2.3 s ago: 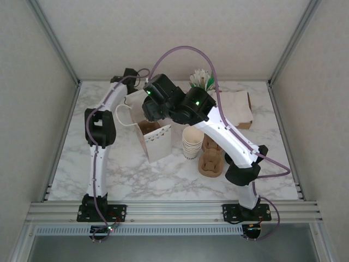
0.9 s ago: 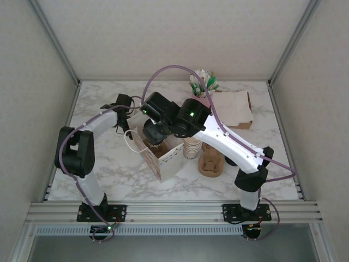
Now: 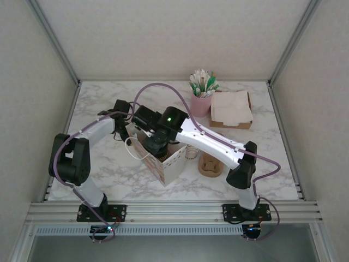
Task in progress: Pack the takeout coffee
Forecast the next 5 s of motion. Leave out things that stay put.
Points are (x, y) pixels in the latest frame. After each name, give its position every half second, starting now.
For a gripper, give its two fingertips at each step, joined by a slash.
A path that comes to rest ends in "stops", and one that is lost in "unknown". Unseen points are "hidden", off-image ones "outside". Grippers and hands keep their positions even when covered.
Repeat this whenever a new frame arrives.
coffee cup with black lid: (160, 152) (159, 152) (159, 152) (158, 151) (158, 151) (157, 150) (156, 149) (154, 148) (153, 147) (155, 150) (155, 150)
robot's right gripper: (153, 147)/(162, 136) (153, 148)/(162, 138) (151, 147)/(160, 137) (151, 148)/(160, 138) (151, 147)/(160, 137) (148, 145)/(158, 135) (149, 146)/(158, 137) (148, 145)/(158, 136) (146, 145)/(156, 136) (150, 150)/(159, 141) (150, 151)/(159, 143)

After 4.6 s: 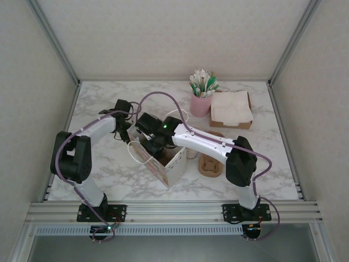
robot's left gripper: (131, 141)/(139, 135) (130, 140)/(139, 135) (130, 140)/(138, 134) (115, 135)/(125, 129) (100, 134)/(110, 124) (97, 139)/(107, 129) (103, 138)/(114, 127) (104, 132)/(115, 122) (102, 127)/(115, 117) (99, 123)/(113, 114) (94, 120)/(108, 110)
robot's right gripper: (150, 150)/(159, 141) (150, 152)/(159, 143) (151, 154)/(160, 145) (150, 151)/(159, 143) (147, 151)/(160, 140) (145, 147)/(159, 136) (143, 137)/(158, 126) (153, 139)/(164, 131) (164, 141)/(173, 133) (187, 117)/(199, 112) (216, 96)/(229, 98)

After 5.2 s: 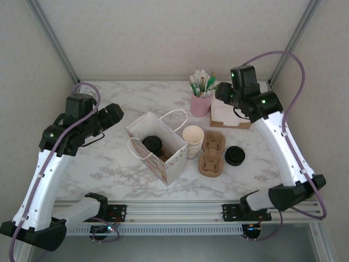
white wrapped straw: (198, 88) (198, 88) (198, 88) (197, 87) (201, 81) (206, 75) (192, 88) (183, 95) (181, 98) (178, 101) (171, 114)
robot's left gripper: (95, 120)/(108, 109) (100, 114)/(114, 105) (105, 106)/(118, 98) (106, 103)/(120, 95) (107, 91)/(123, 84) (127, 75)/(145, 79) (160, 78)/(175, 92) (164, 85)/(175, 99) (169, 92)/(173, 97) (172, 97)/(172, 98) (163, 108)/(163, 108)
robot's right gripper: (221, 91)/(232, 94) (199, 80)/(212, 81) (191, 78)/(202, 76) (196, 72)/(196, 72) (204, 64)/(204, 64) (214, 64)/(215, 64) (191, 83)/(191, 83) (183, 88)/(184, 88) (181, 90)/(181, 90) (178, 92)/(184, 87) (192, 85)/(209, 80)

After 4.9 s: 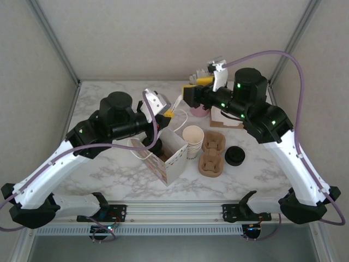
white wrapped straw: (172, 111) (168, 124) (162, 143) stops
robot's left gripper: (164, 107)/(164, 107) (161, 108)/(163, 109) (146, 103)/(158, 108) (108, 94)/(135, 92) (80, 103)/(102, 90) (78, 112)/(97, 97) (77, 116)/(97, 101) (80, 118)/(99, 102) (84, 118)/(103, 103) (84, 116)/(103, 100) (85, 115)/(103, 100)
robot's right gripper: (183, 88)/(197, 82) (208, 89)/(226, 90) (220, 98)/(238, 101) (231, 98)/(248, 103) (241, 99)/(255, 107) (238, 103)/(248, 111) (238, 102)/(246, 110) (237, 100)/(245, 105) (230, 108)/(239, 111) (232, 110)/(236, 112) (231, 107)/(236, 109)

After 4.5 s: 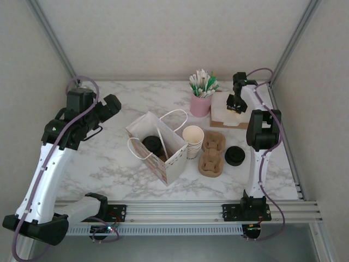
white paper napkin: (232, 108) (232, 108) (232, 108) (231, 107) (231, 104) (229, 94) (207, 89) (191, 90) (181, 94) (179, 100) (180, 104)
robot's left gripper: (84, 116)/(103, 100) (85, 115)/(103, 100) (83, 116)/(102, 101) (86, 114)/(104, 99) (98, 105)/(121, 96) (120, 88)/(144, 92) (152, 80)/(174, 100) (164, 83)/(183, 106) (160, 85)/(181, 106) (161, 84)/(182, 105) (166, 88)/(181, 103)
robot's right gripper: (232, 110)/(236, 112) (231, 107)/(236, 109) (230, 108)/(236, 110) (232, 110)/(233, 110) (236, 101)/(236, 101) (243, 90)/(243, 90) (221, 91)/(221, 91) (200, 98)/(200, 98) (189, 98)/(190, 98) (184, 104)/(184, 104) (183, 104)/(183, 104)

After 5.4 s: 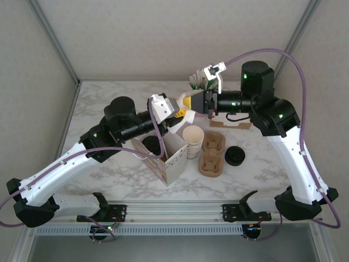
white paper napkin: (180, 113) (158, 115) (136, 117) (151, 126) (153, 133) (154, 134) (155, 136) (158, 140) (159, 147) (156, 146) (156, 146)
robot's left gripper: (174, 96)/(178, 101) (157, 99)/(158, 99) (123, 105)/(124, 105) (141, 113)/(142, 113) (143, 119)/(143, 118) (135, 125)/(153, 119) (138, 116)/(140, 116) (154, 131)/(154, 131) (157, 136)/(157, 136) (111, 97)/(134, 94) (66, 126)/(88, 116)
robot's right gripper: (184, 102)/(184, 102) (190, 98)/(200, 95) (211, 94)/(226, 98) (220, 103)/(234, 109) (227, 109)/(241, 116) (231, 110)/(245, 117) (232, 111)/(246, 117) (232, 111)/(246, 118) (230, 112)/(244, 119) (234, 107)/(258, 114) (234, 130)/(255, 132)

